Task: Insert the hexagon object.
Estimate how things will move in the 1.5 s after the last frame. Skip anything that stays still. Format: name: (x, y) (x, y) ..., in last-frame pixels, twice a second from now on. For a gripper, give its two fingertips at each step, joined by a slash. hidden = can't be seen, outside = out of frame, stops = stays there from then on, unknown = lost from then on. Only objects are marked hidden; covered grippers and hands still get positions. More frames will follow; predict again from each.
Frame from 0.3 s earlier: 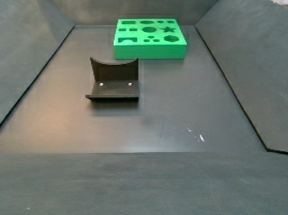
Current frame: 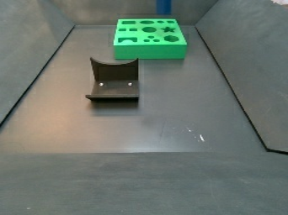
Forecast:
blue hexagonal peg: (164, 4) (173, 13) (173, 19) (171, 24)
robot gripper: outside outside (165, 4)/(184, 4) (163, 15)/(181, 14)

